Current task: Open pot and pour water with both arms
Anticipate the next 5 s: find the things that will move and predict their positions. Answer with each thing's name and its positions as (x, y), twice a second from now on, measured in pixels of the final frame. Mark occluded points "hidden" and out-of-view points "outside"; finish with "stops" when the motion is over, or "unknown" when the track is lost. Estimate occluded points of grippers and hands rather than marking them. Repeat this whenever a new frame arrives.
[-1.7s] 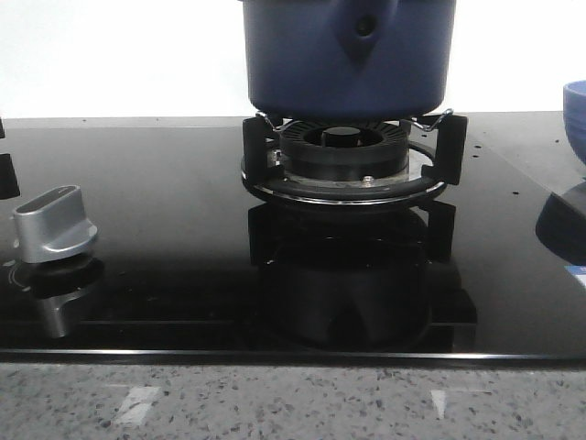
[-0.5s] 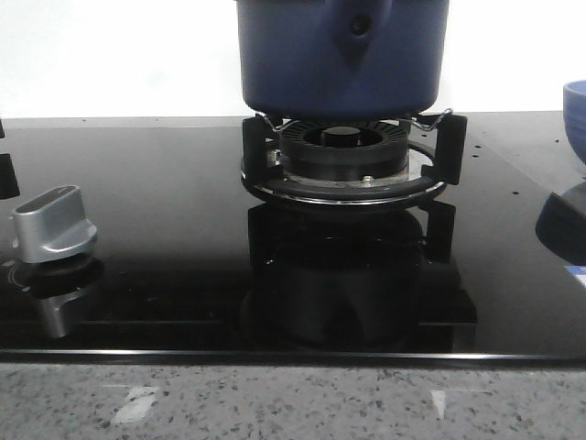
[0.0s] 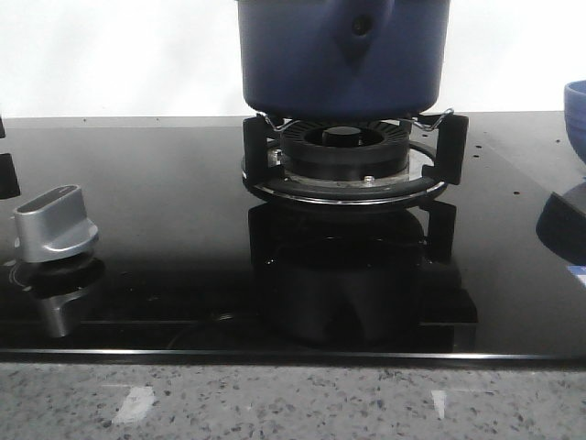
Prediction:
light blue bowl: (577, 121) (577, 121) (576, 100) hidden hidden hidden hidden hidden hidden hidden hidden

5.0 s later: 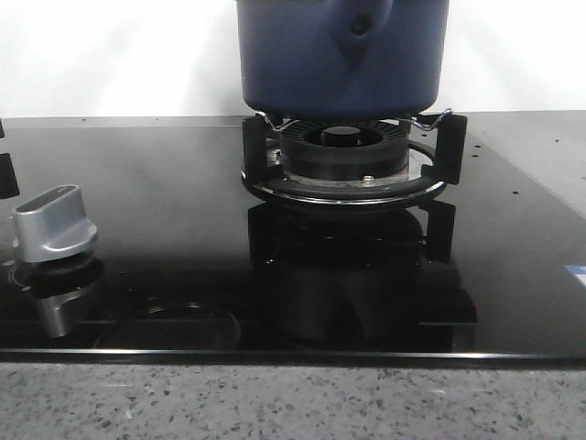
light blue bowl: hidden hidden hidden hidden hidden hidden (574, 98) (573, 113) stops

